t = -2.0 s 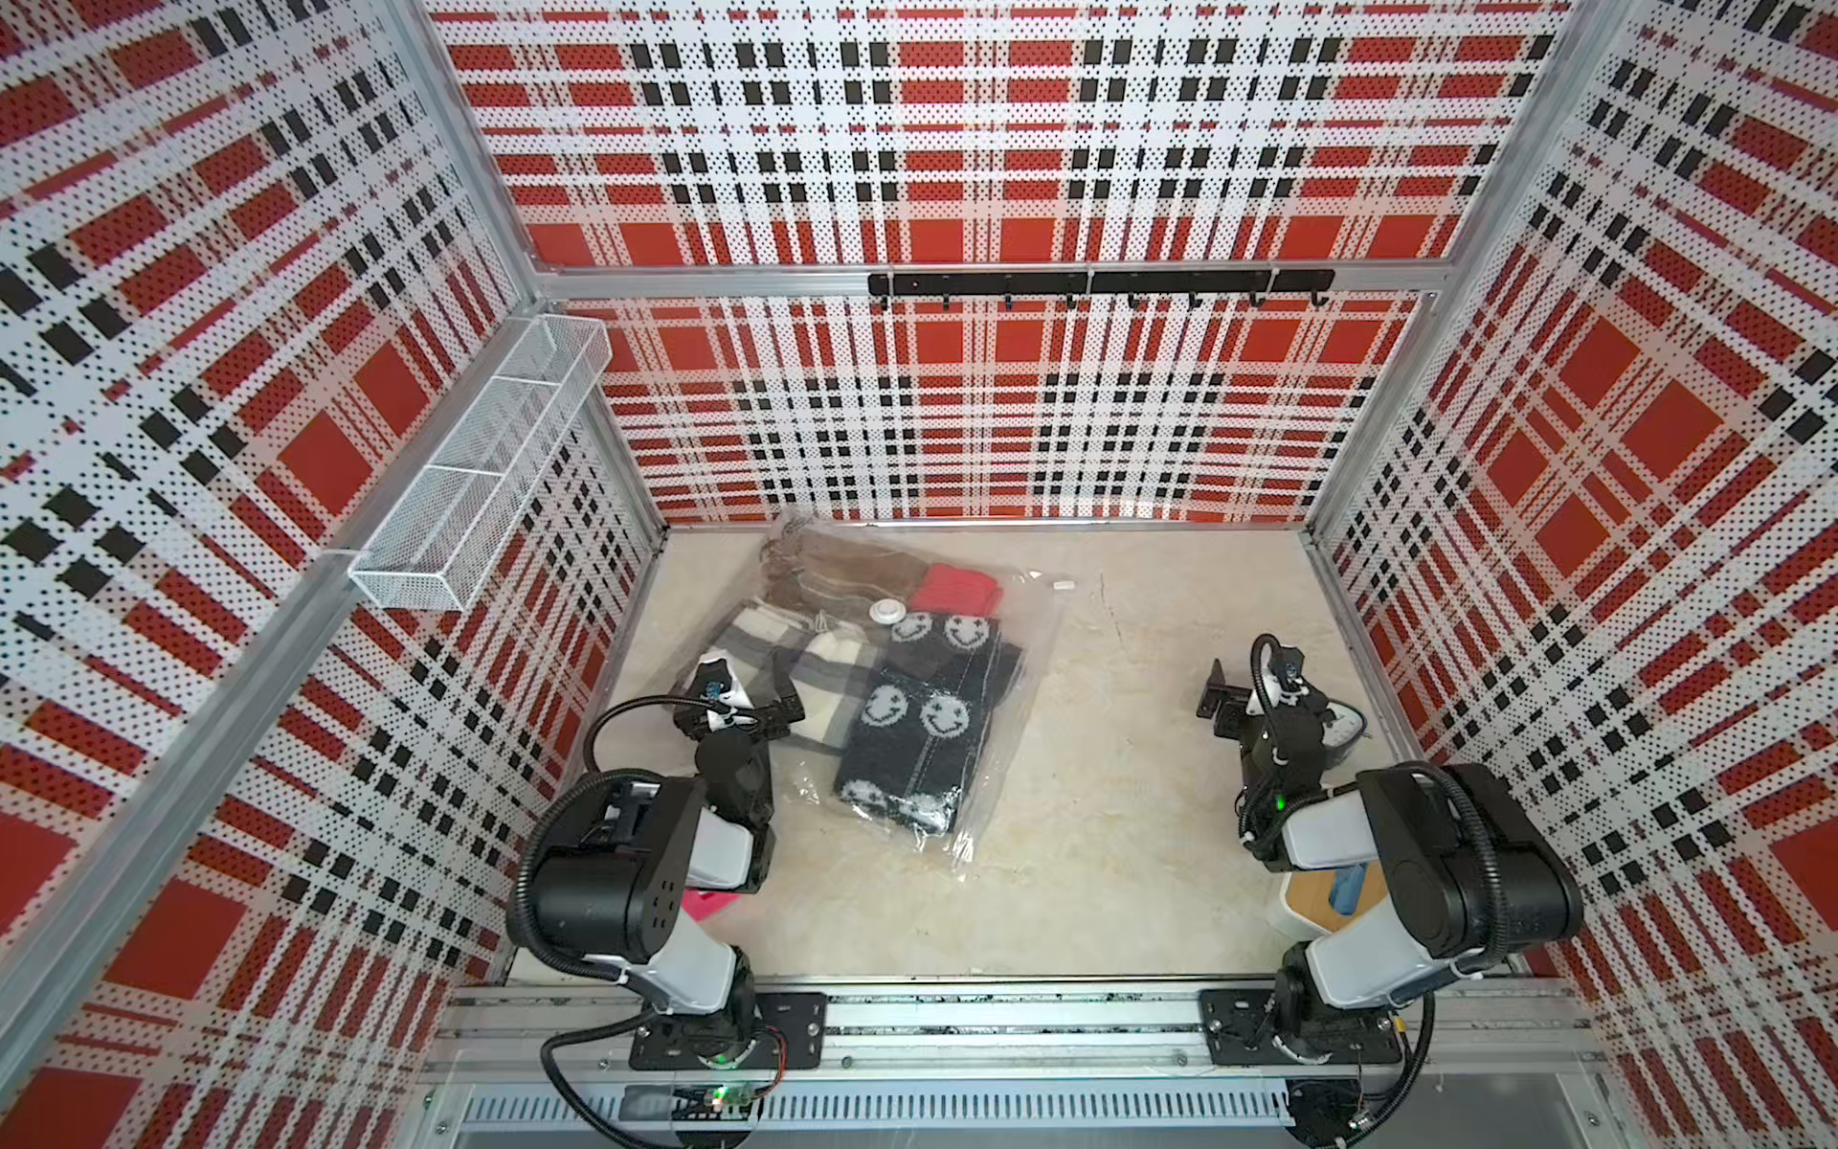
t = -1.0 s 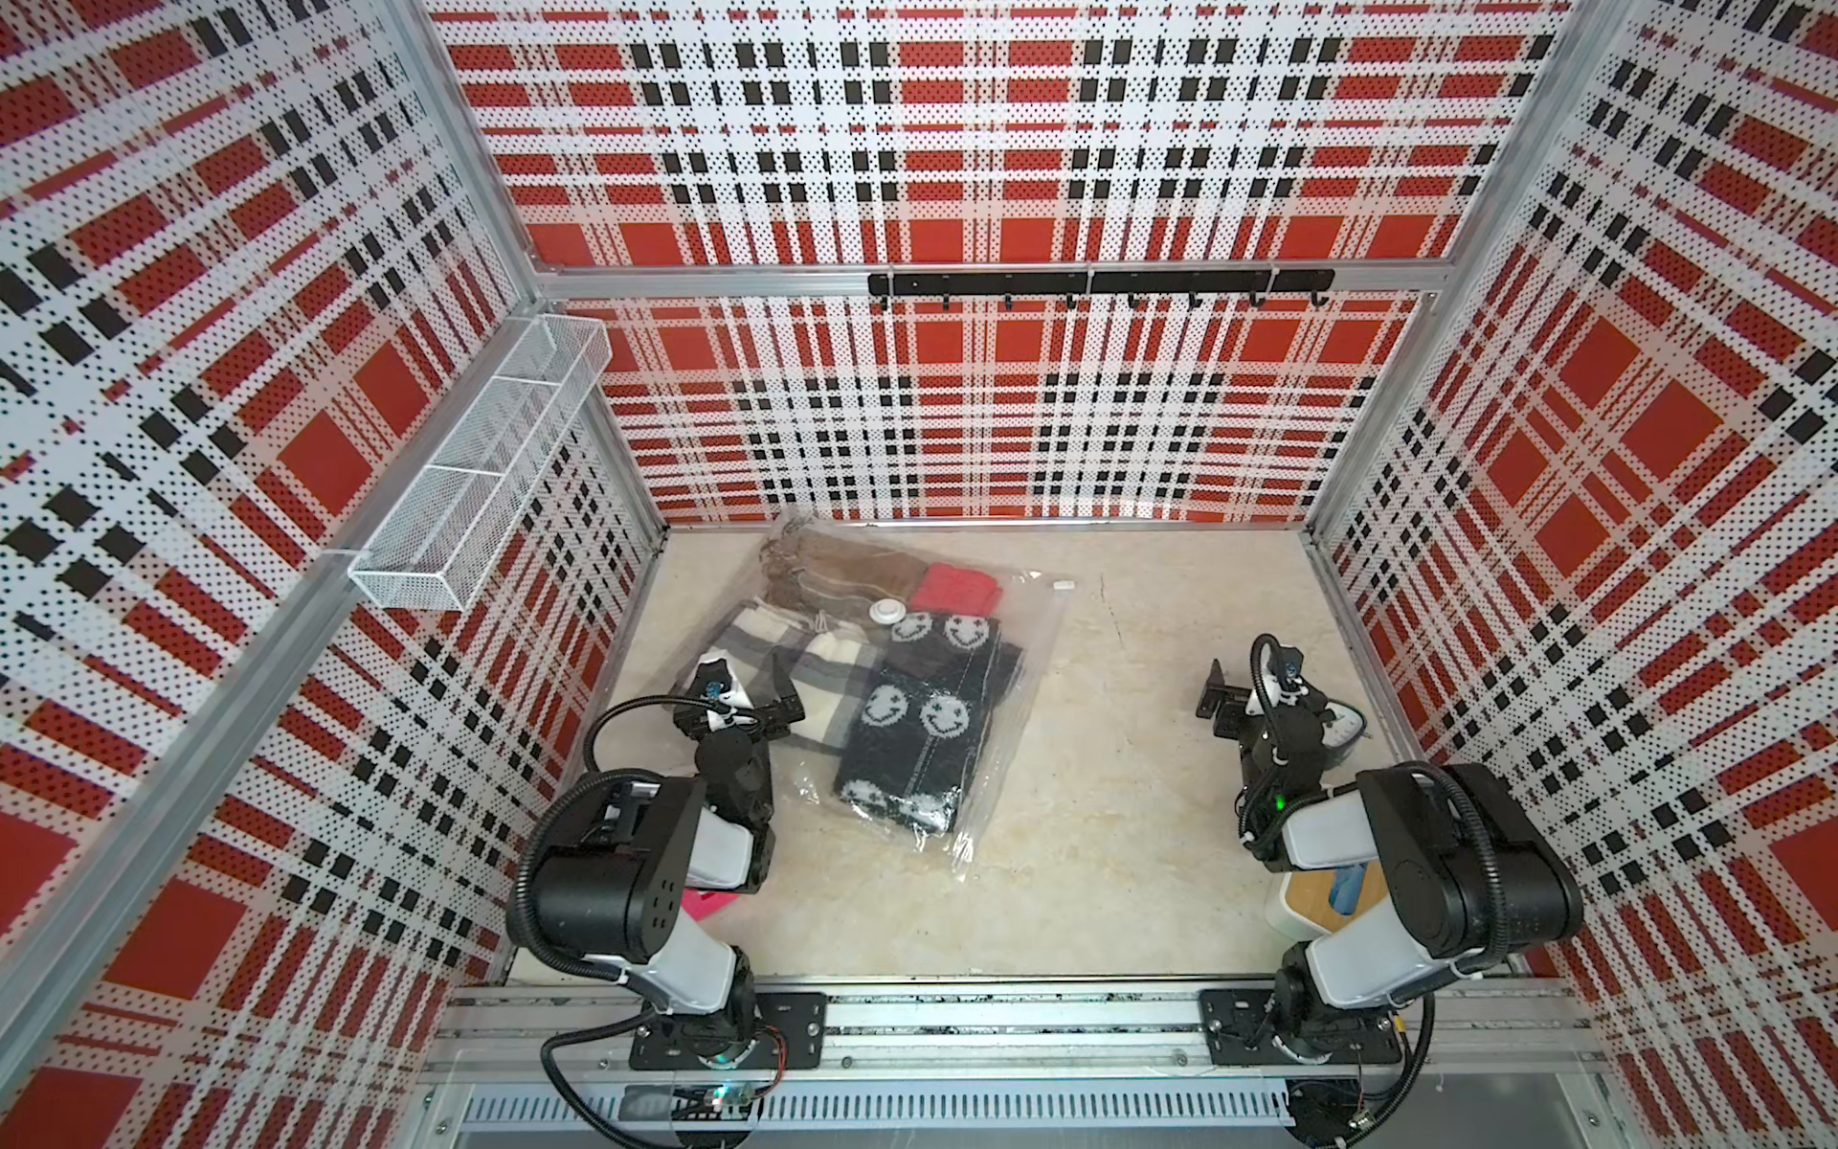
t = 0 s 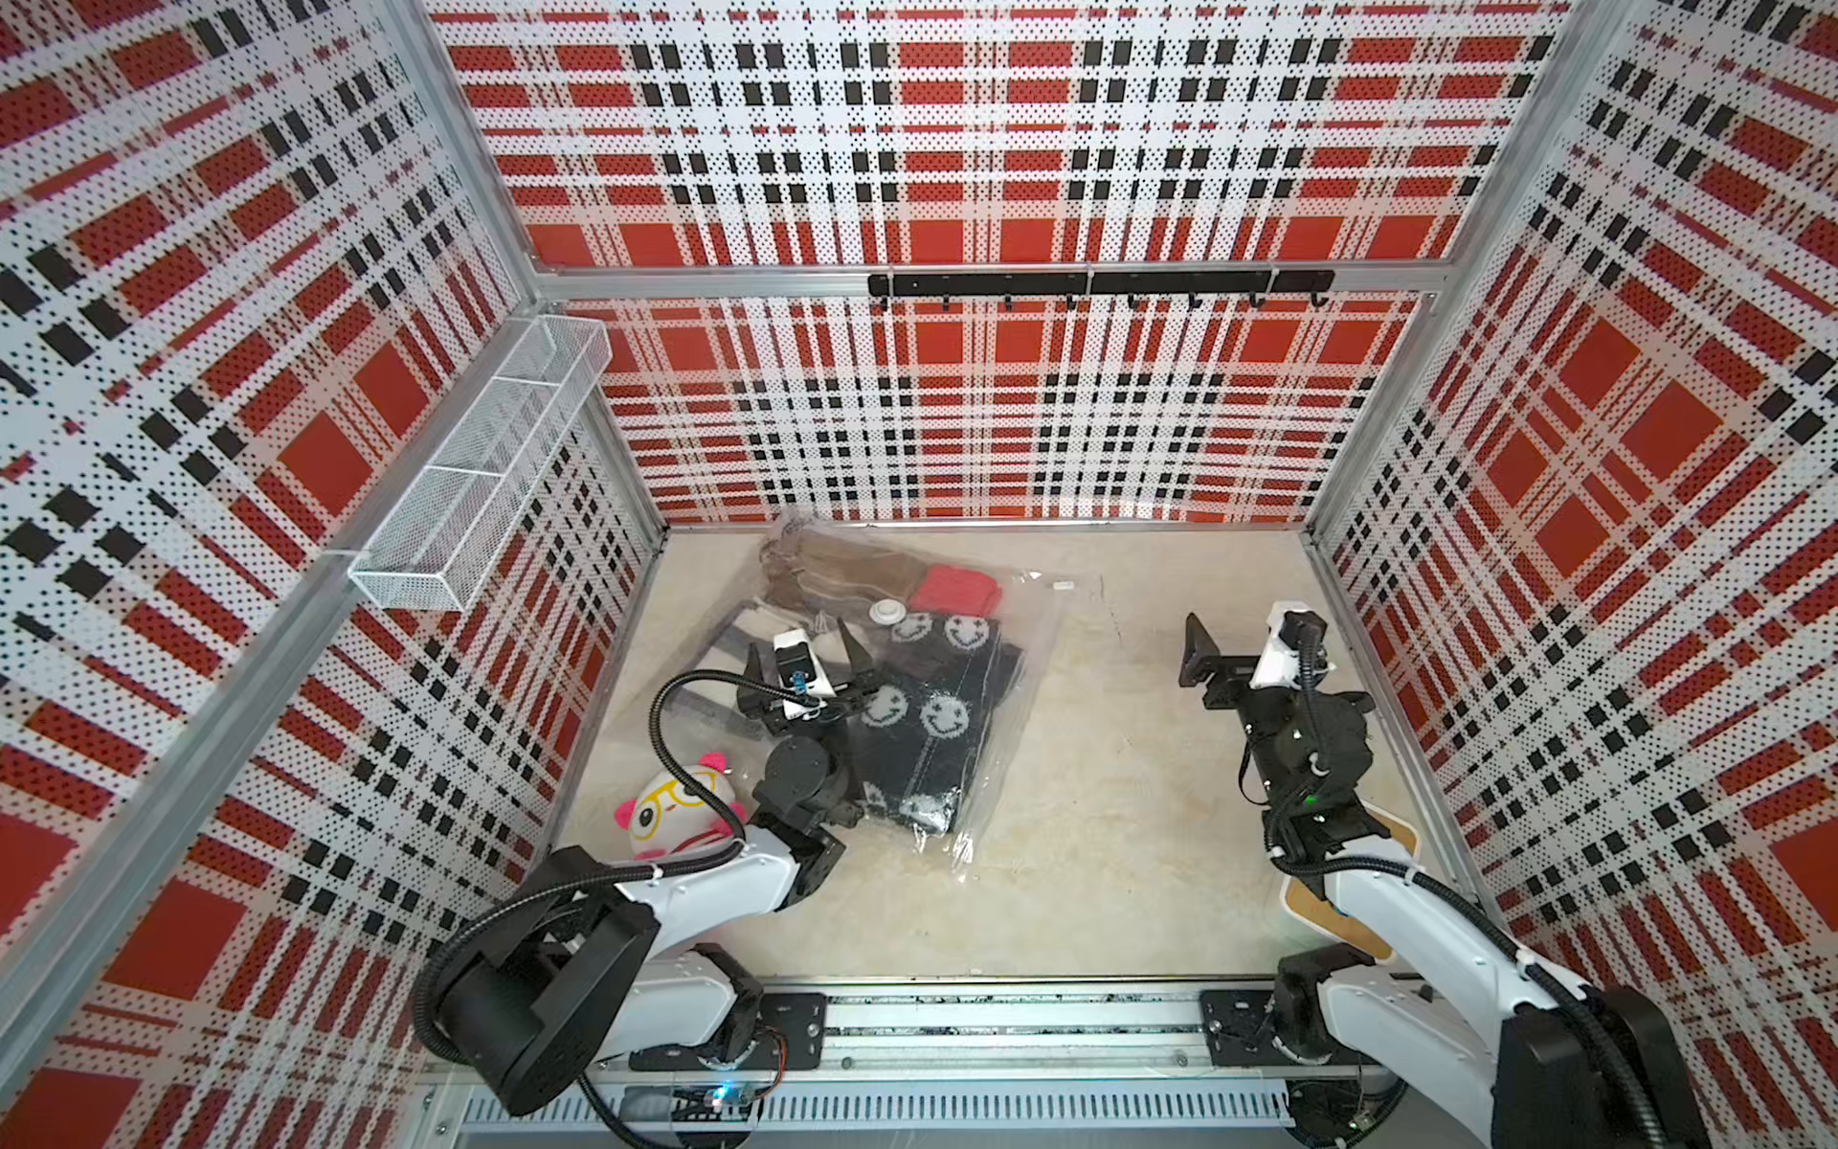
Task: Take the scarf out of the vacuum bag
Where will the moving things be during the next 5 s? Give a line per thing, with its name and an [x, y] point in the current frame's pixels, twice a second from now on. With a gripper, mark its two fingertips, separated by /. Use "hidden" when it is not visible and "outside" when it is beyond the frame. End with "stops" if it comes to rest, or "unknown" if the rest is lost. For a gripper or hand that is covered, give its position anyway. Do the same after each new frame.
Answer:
robot's left gripper: [758, 643]/[840, 622] [810, 623]/[887, 622] [975, 649]/[1047, 671] [1020, 690]/[1084, 716] [1001, 696]/[1033, 704] [1002, 685]/[1006, 686] [975, 687]/[1031, 698] [990, 692]/[993, 692] [977, 690]/[979, 690] [979, 670]/[981, 670] [966, 669]/[969, 669]
robot's right gripper: [1190, 617]/[1268, 616] [1158, 620]/[1212, 619] [1111, 619]/[1162, 618] [1100, 636]/[1150, 637] [1099, 638]/[1149, 639] [1093, 635]/[1139, 637] [1090, 638]/[1135, 639] [1087, 641]/[1129, 644] [1044, 671]/[1078, 674] [1019, 688]/[1052, 691] [986, 676]/[1021, 680]

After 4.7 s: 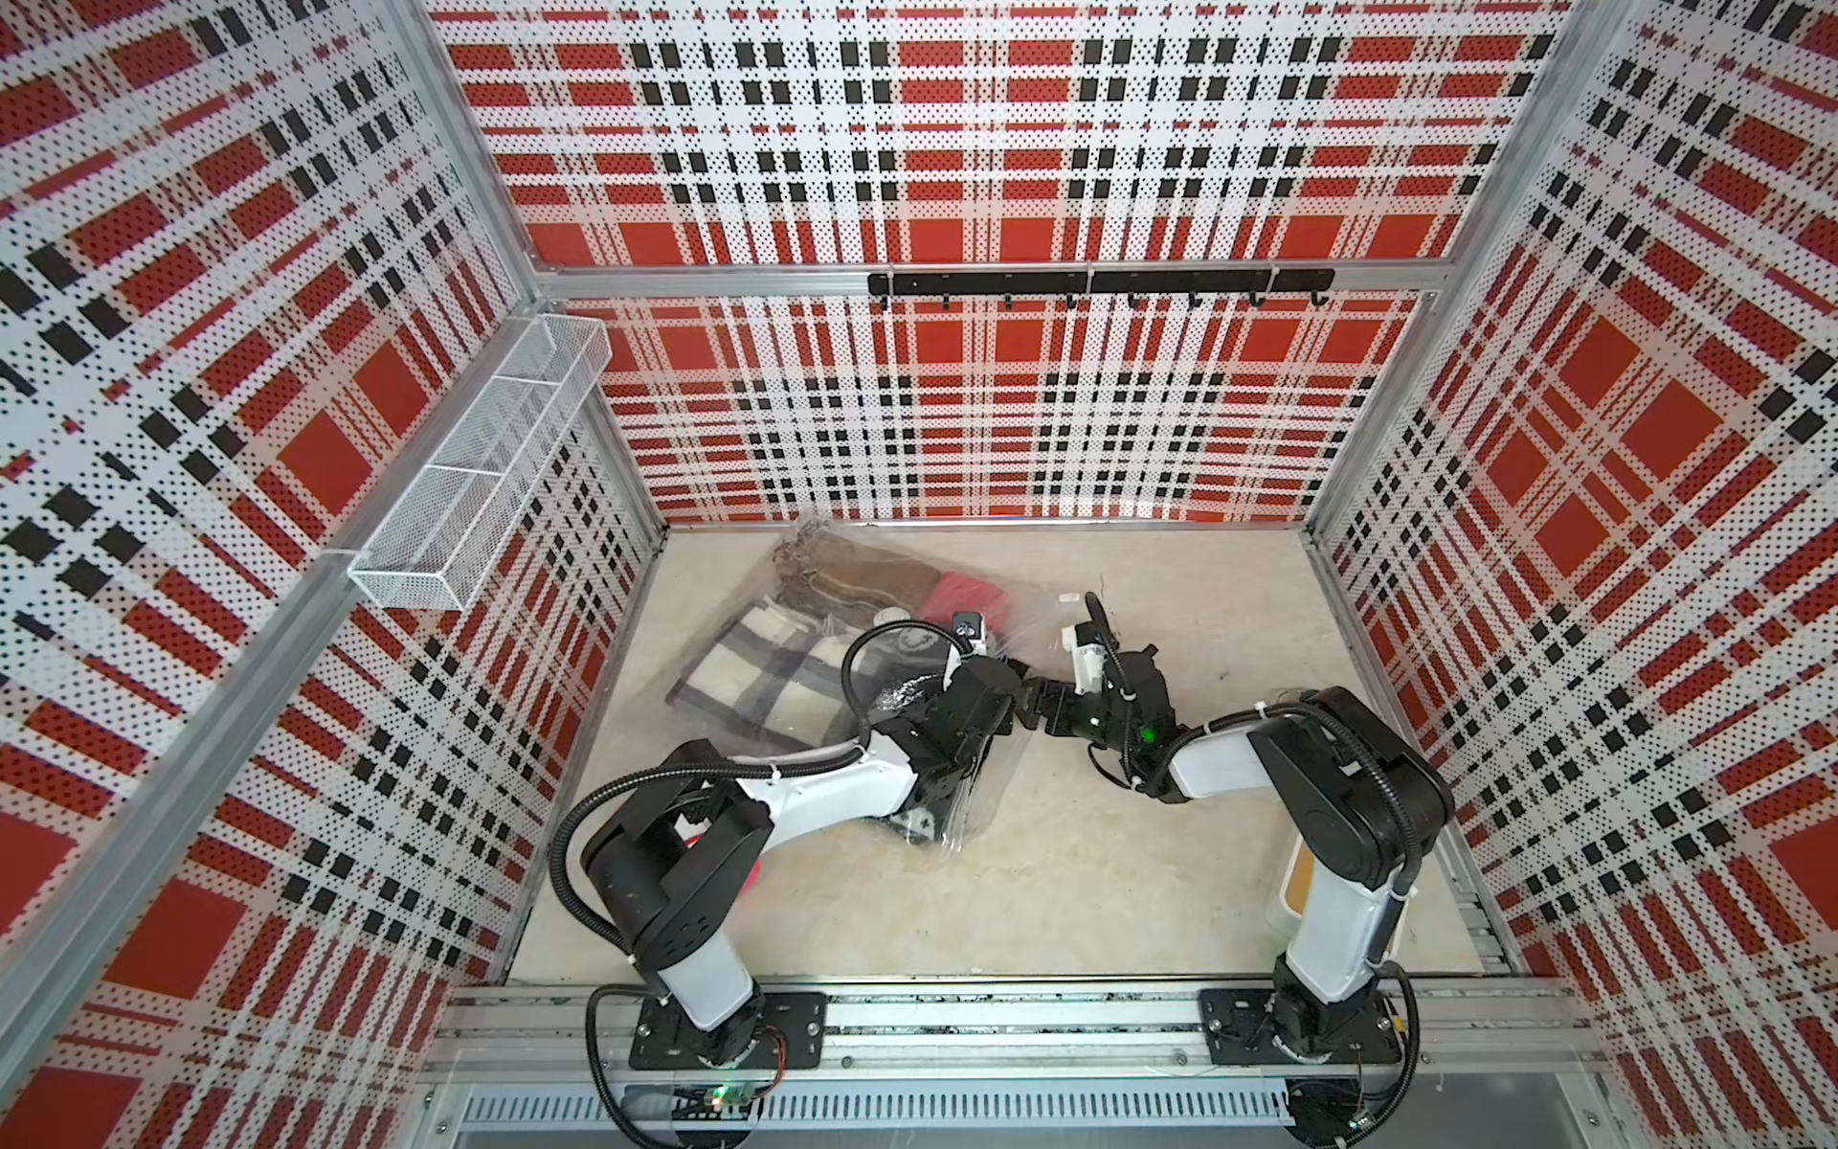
black smiley-pattern scarf: [936, 730] [936, 730] [939, 730] [950, 733] [964, 738] [970, 736] [973, 738] [984, 740] [997, 741] [1002, 738] [1045, 722]
robot's right gripper: [1001, 690]/[1035, 694] [980, 661]/[1018, 667] [983, 653]/[999, 656] [1014, 674]/[1018, 675] [1032, 710]/[1057, 712] [1034, 640]/[1077, 640] [1027, 679]/[1030, 678] [1065, 720]/[1070, 719] [1044, 681]/[1078, 682] [1064, 695]/[1067, 695] [1126, 692]/[1129, 692]

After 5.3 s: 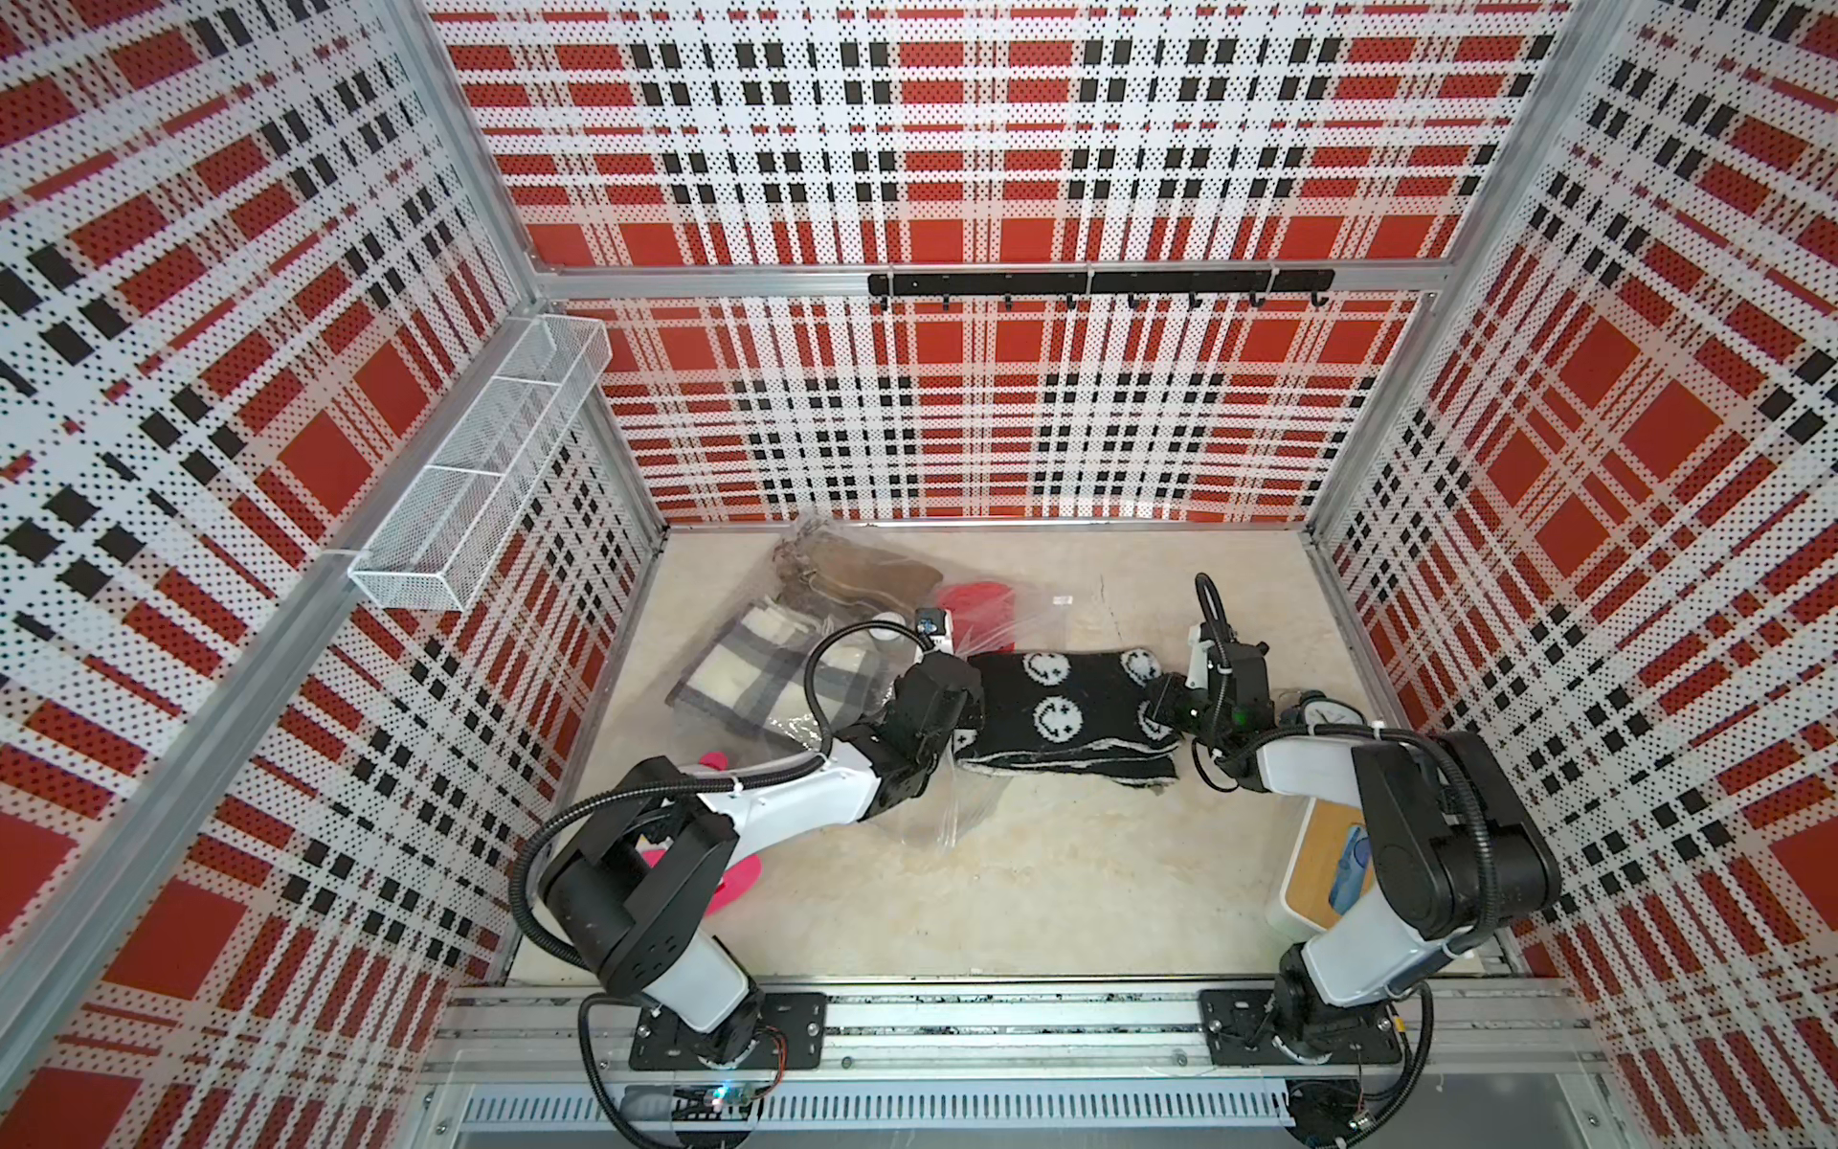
black smiley-pattern scarf: [1065, 710] [1088, 707] [1088, 707] [1088, 707] [1088, 707] [1088, 704] [1088, 701] [1103, 695] [1146, 687] [1170, 672] [1192, 650]
robot's right gripper: [1153, 685]/[1156, 686] [1175, 660]/[1212, 674] [1154, 640]/[1188, 668] [1160, 661]/[1181, 693] [1117, 691]/[1149, 729] [1094, 727]/[1120, 773] [1072, 713]/[1085, 751] [1098, 727]/[1099, 732] [1144, 717]/[1145, 723] [1166, 696]/[1167, 702] [1183, 671]/[1185, 677]

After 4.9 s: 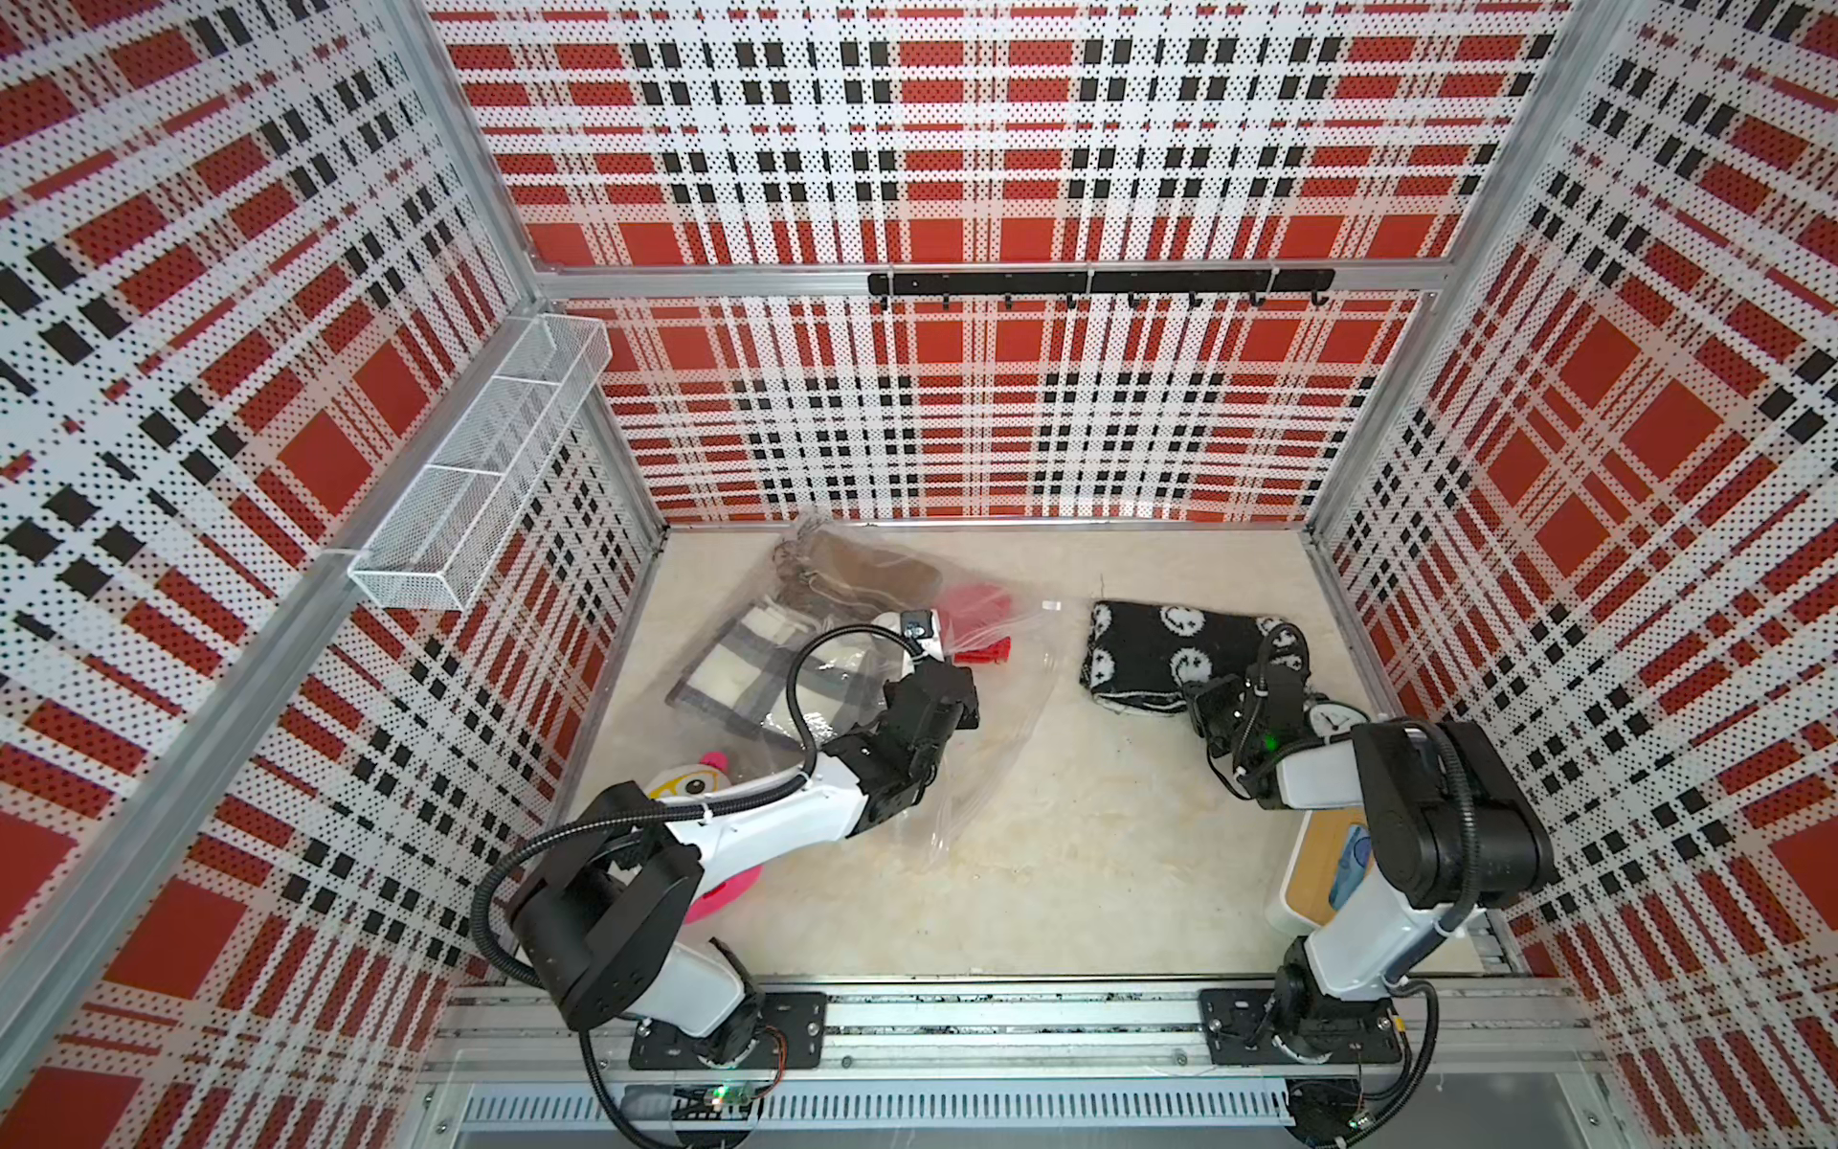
black smiley-pattern scarf: [1195, 658] [1183, 617] [1185, 595] [1211, 585] stops
robot's right gripper: [1189, 686]/[1190, 691] [1179, 635]/[1181, 640] [1184, 616]/[1186, 621] [1213, 604]/[1216, 609] [1218, 604]/[1229, 621] [1217, 595]/[1249, 647] [1185, 580]/[1233, 625] [1099, 615]/[1164, 633] [1045, 656]/[1101, 662] [1003, 660]/[1049, 666] [987, 632]/[1026, 644]

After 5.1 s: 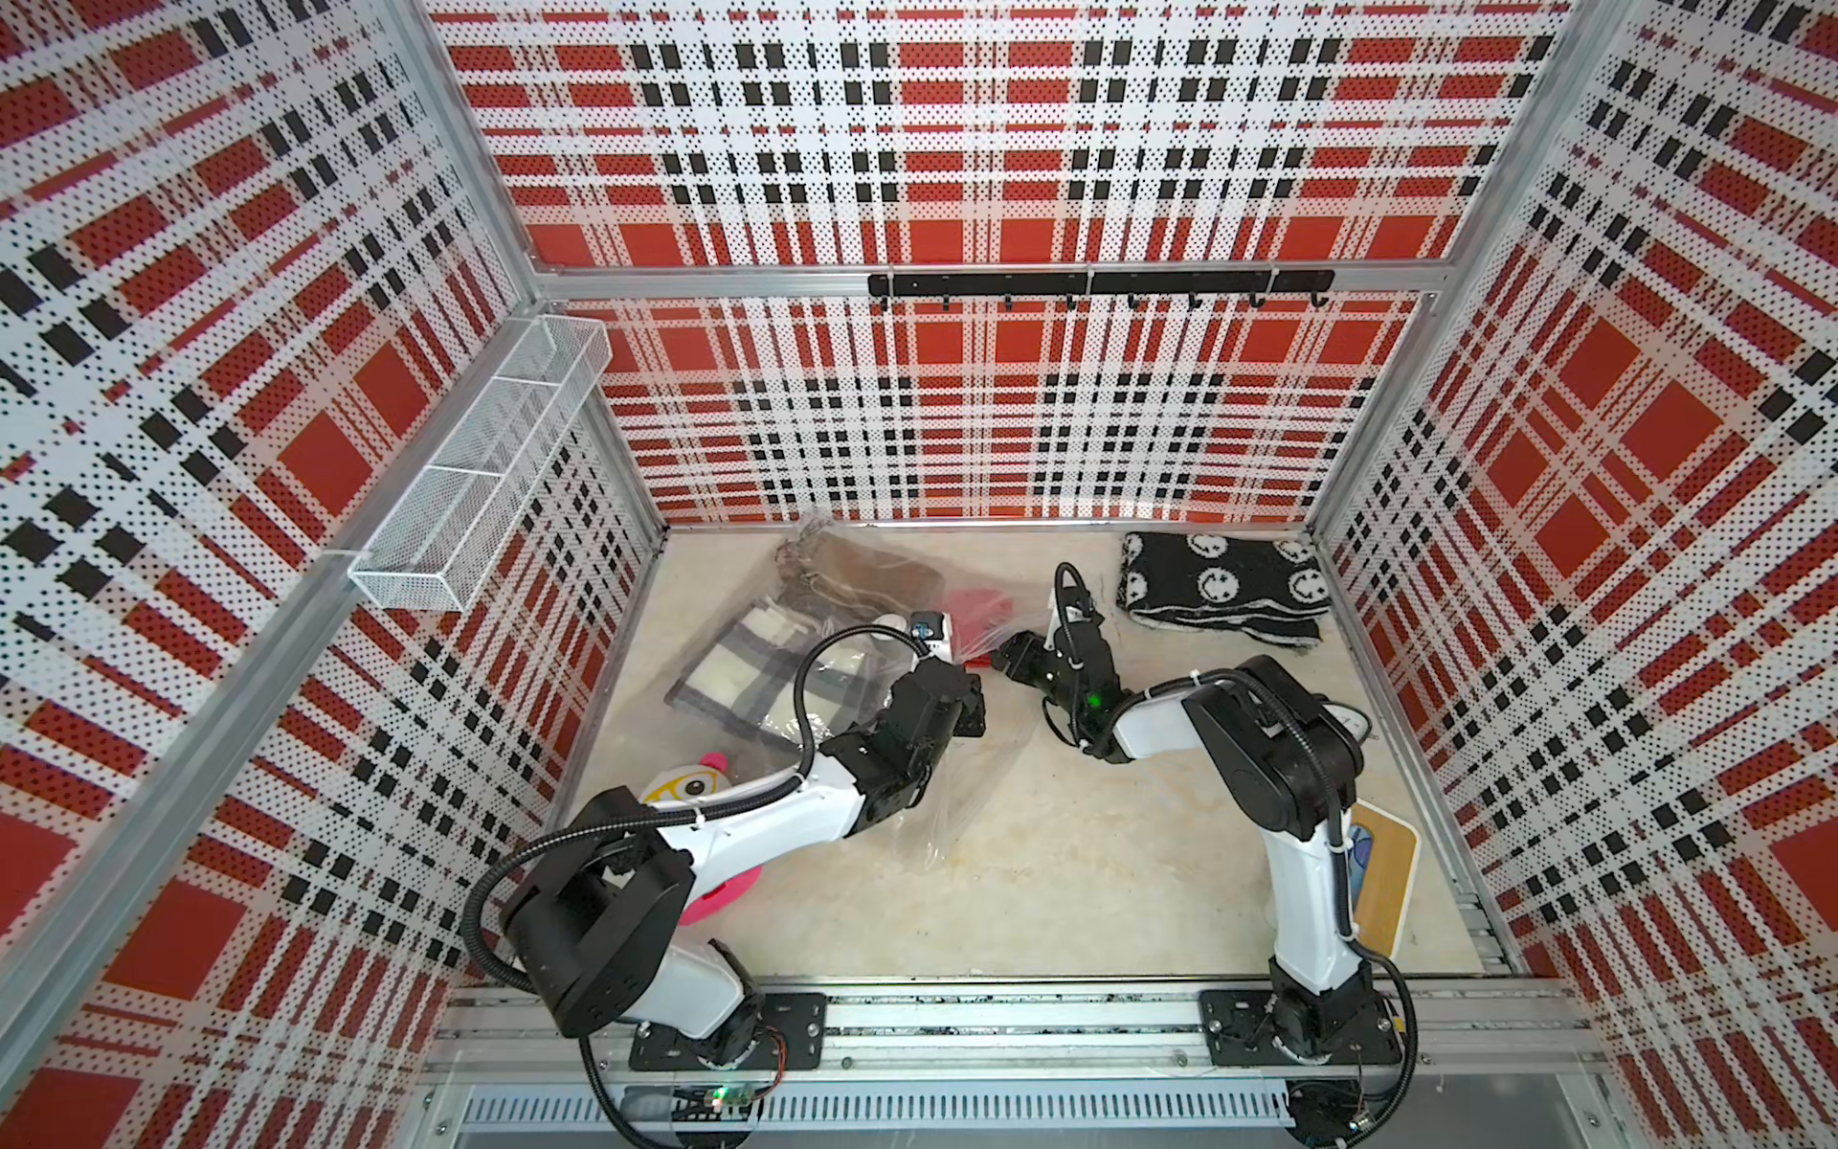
red scarf: [976, 623] [976, 626] [979, 631] [983, 655] [980, 685] [979, 698] [979, 698] [982, 698] [986, 698] [1038, 694] [1097, 671]
robot's right gripper: [987, 627]/[1023, 641] [983, 619]/[1011, 633] [995, 634]/[998, 635] [1002, 650]/[1005, 651] [988, 693]/[991, 694] [978, 678]/[1025, 688] [964, 678]/[1010, 687] [970, 678]/[1018, 687] [988, 683]/[992, 684] [1045, 681]/[1049, 681] [1123, 660]/[1127, 661]

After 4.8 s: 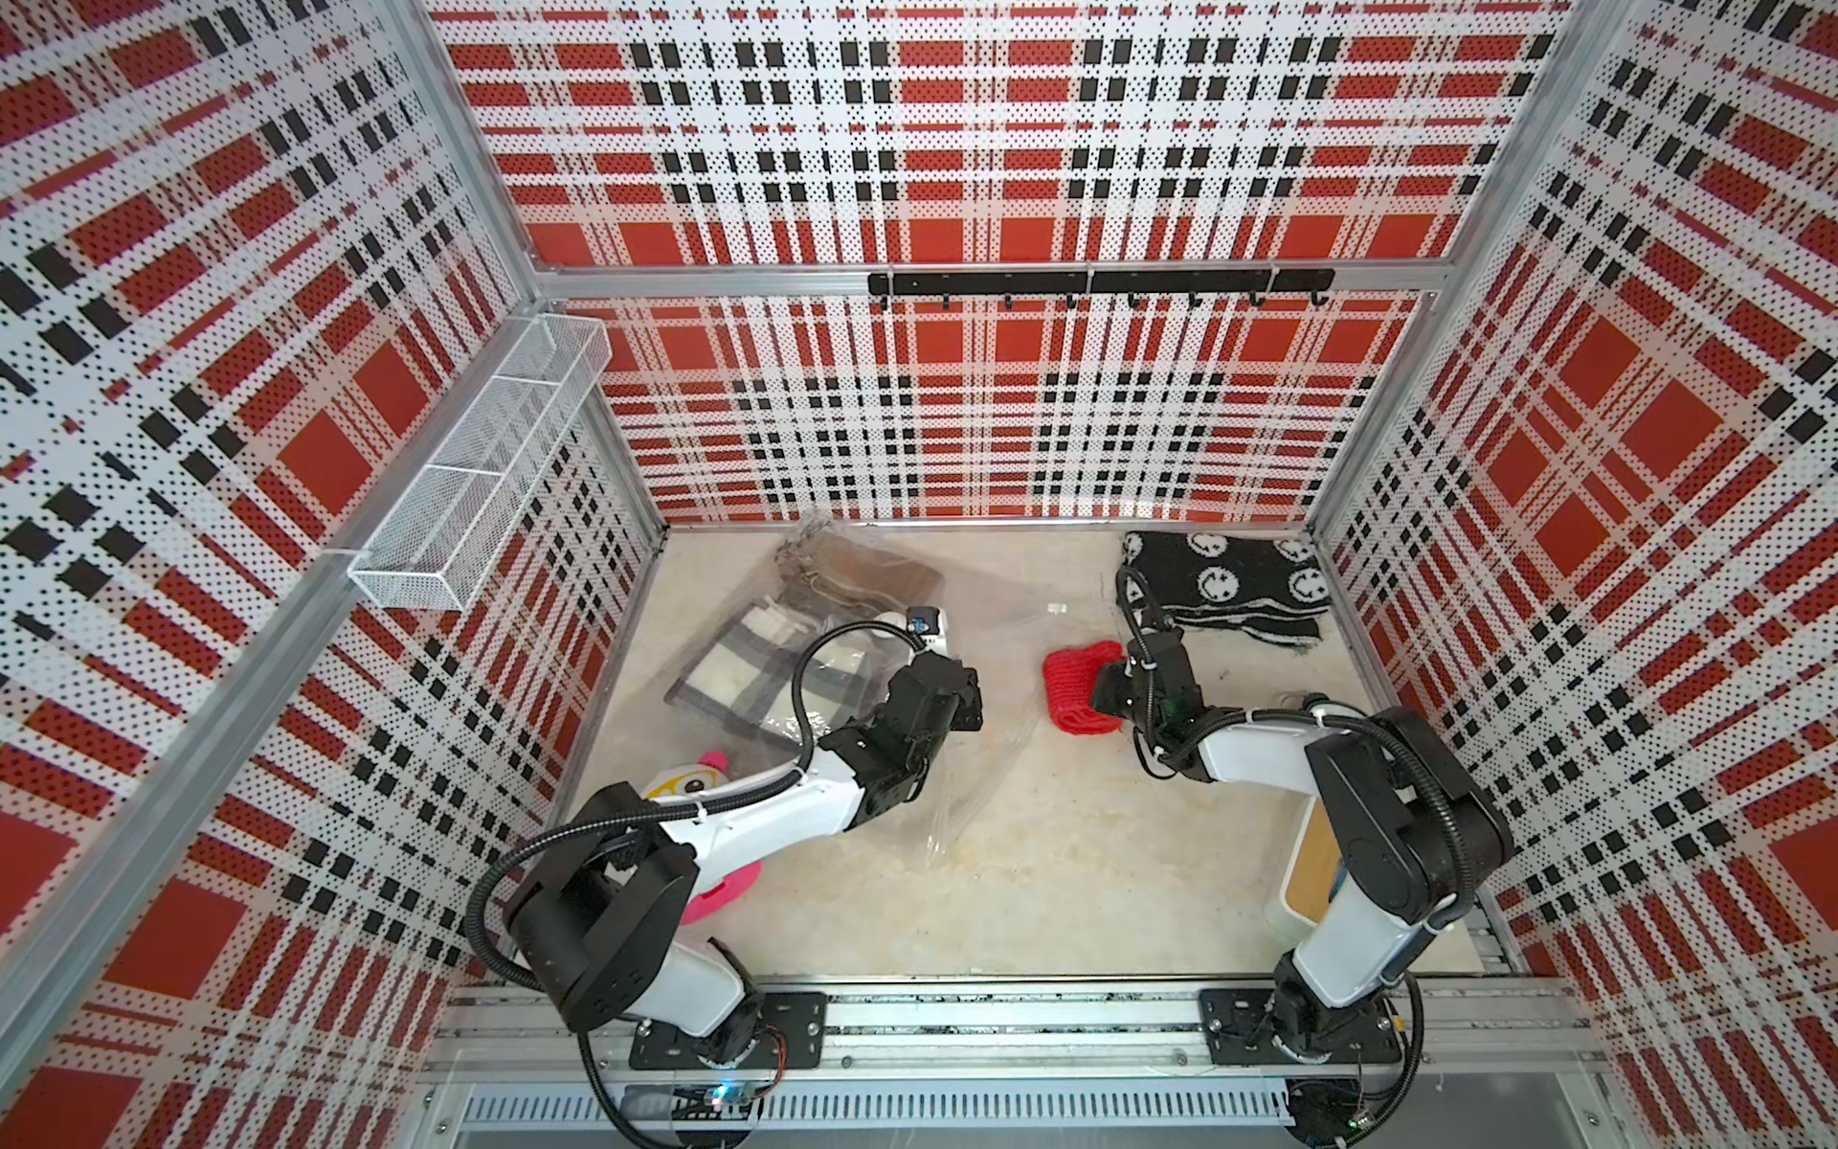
red scarf: [1086, 687] [1113, 648] [1096, 619] [1084, 592] stops
robot's right gripper: [1103, 672]/[1107, 672] [1136, 632]/[1139, 633] [1102, 603]/[1106, 603] [1090, 571]/[1093, 573] [1111, 561]/[1115, 562] [1099, 565]/[1114, 571] [1098, 547]/[1128, 559] [1096, 531]/[1115, 537] [1077, 548]/[1095, 554] [1065, 548]/[1106, 560] [1058, 536]/[1118, 542]

